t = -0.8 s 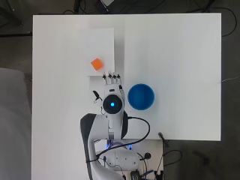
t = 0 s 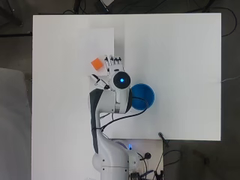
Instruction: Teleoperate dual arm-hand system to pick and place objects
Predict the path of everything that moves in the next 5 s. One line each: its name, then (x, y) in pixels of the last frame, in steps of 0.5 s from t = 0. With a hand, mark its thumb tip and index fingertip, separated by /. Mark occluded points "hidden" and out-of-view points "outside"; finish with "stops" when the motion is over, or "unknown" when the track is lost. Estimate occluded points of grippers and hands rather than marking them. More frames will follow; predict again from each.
orange cube: (97, 64) (97, 64) (97, 64) (97, 67) (116, 58) (139, 61) (156, 76) (149, 81) (142, 92) (140, 94) (140, 93)
robot hand: (92, 74)/(106, 55) (83, 64)/(96, 46) (86, 65)/(97, 46) (91, 72)/(96, 60) (109, 63)/(116, 51) (131, 66)/(140, 54) (148, 80)/(158, 69) (142, 84)/(151, 75) (136, 97)/(145, 86) (135, 95)/(147, 81) (132, 88)/(147, 71)

